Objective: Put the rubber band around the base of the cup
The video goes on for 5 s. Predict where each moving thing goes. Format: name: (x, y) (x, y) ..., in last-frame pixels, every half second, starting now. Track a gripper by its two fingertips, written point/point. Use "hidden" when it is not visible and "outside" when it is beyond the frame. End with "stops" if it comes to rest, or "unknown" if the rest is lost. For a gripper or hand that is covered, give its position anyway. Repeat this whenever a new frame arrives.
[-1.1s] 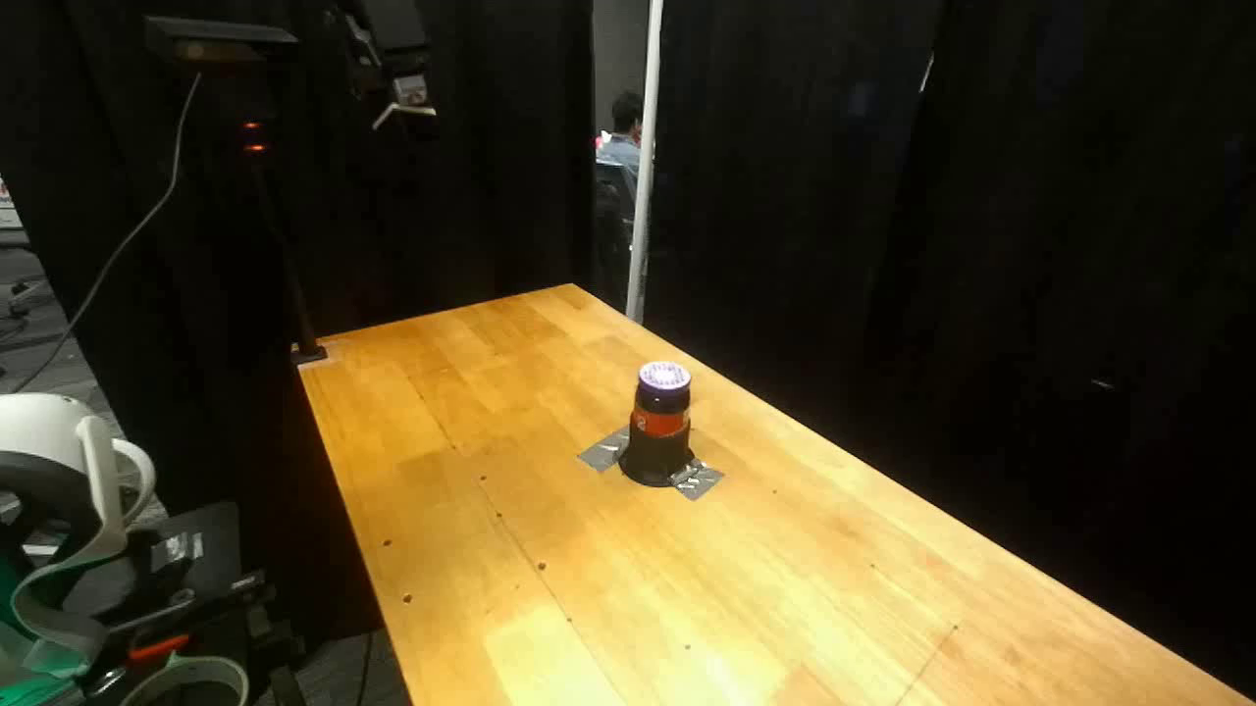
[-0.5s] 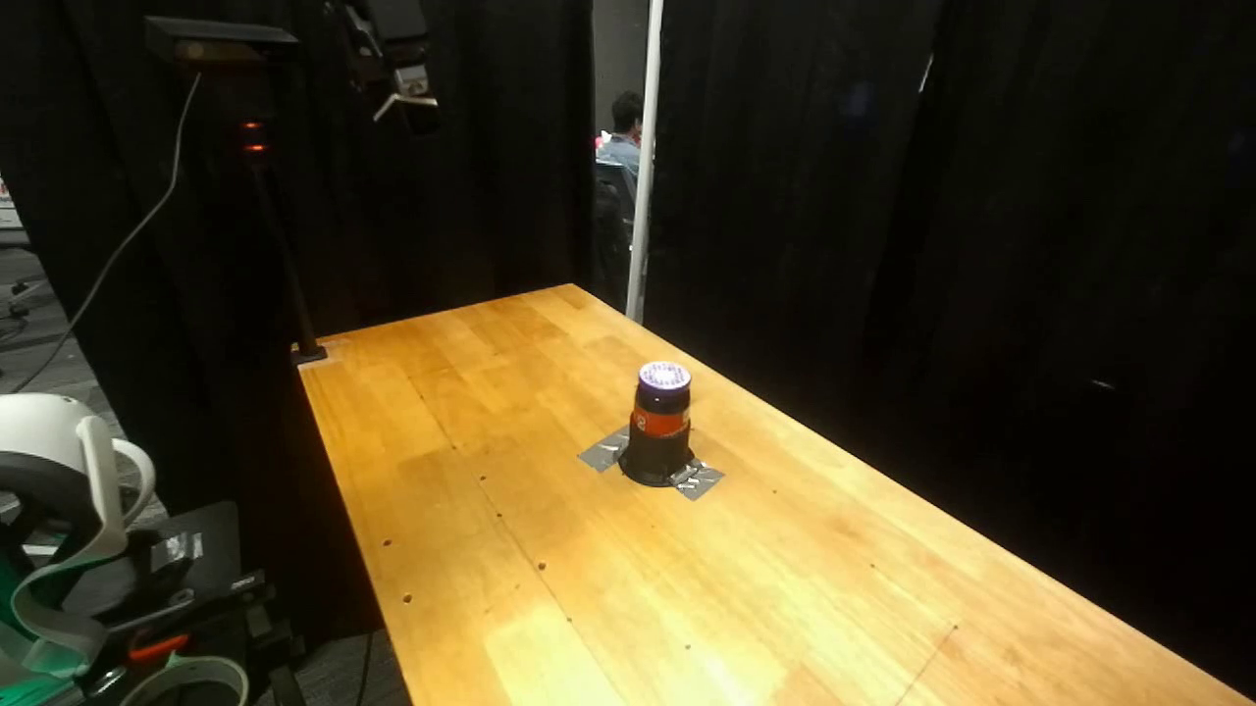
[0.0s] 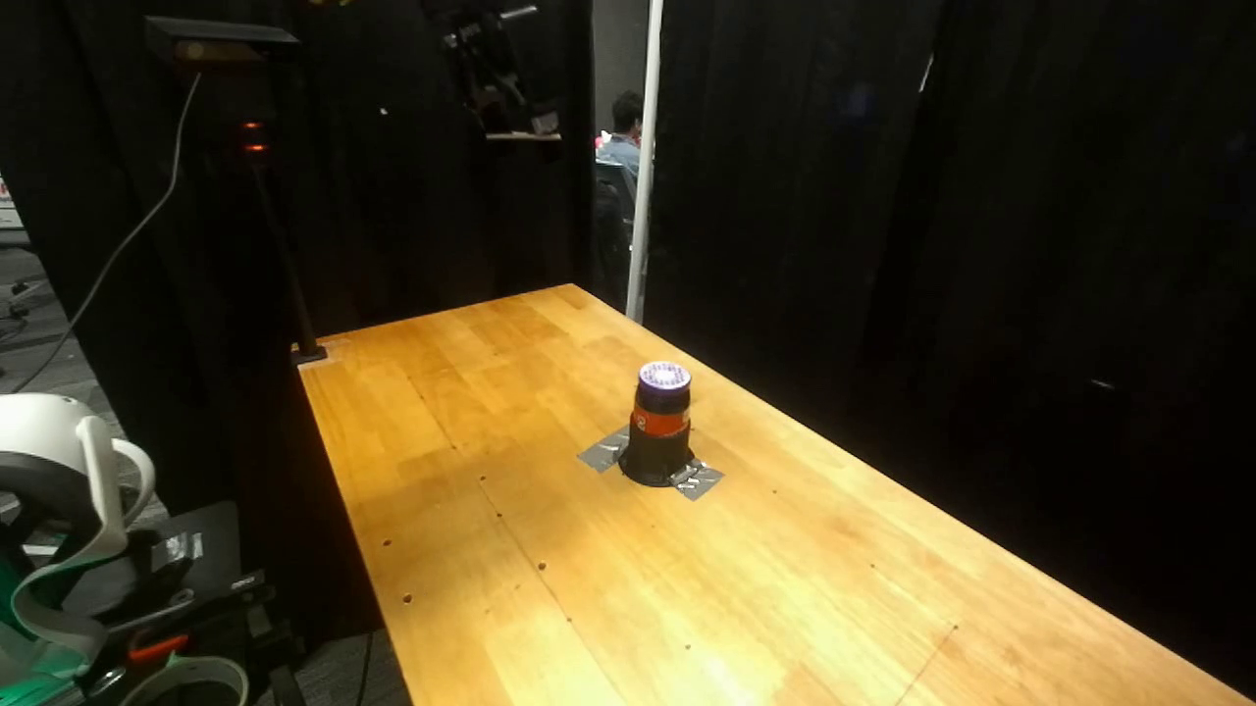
beige rubber band: (522, 137) (620, 226) (672, 317) (689, 345) (692, 362) (679, 371) (663, 376) (656, 382) (653, 389) stops
gripper: (556, 160)/(513, 155) (648, 249)/(603, 229) (692, 349)/(652, 321) (713, 375)/(673, 346) (710, 391)/(671, 360) (694, 407)/(656, 373) (676, 410)/(637, 375) (654, 411)/(615, 376) (628, 422)/(602, 399) (615, 412)/(607, 406) (624, 402)/(614, 395)

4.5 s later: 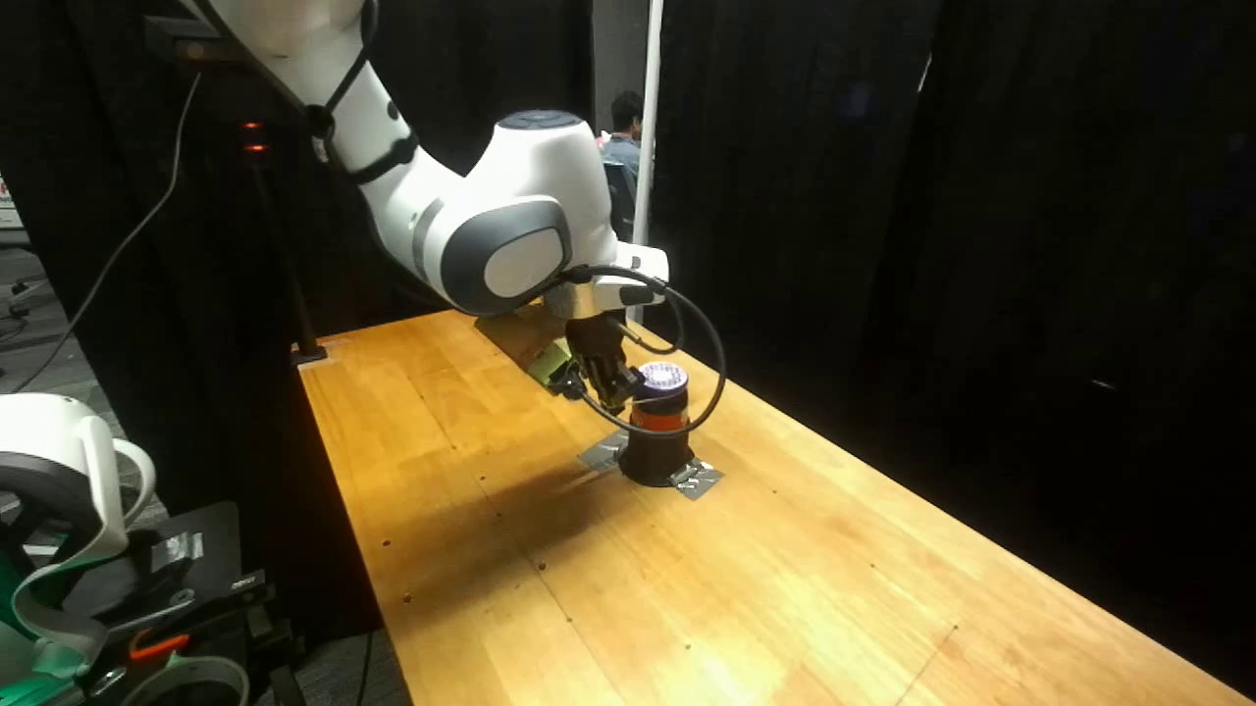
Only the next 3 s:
gripper: (615, 411)/(608, 405) (624, 403)/(614, 396) (607, 395)/(597, 389) (603, 386)/(594, 382) (633, 367)/(625, 362) (638, 335)/(628, 329) (604, 468)/(594, 459)

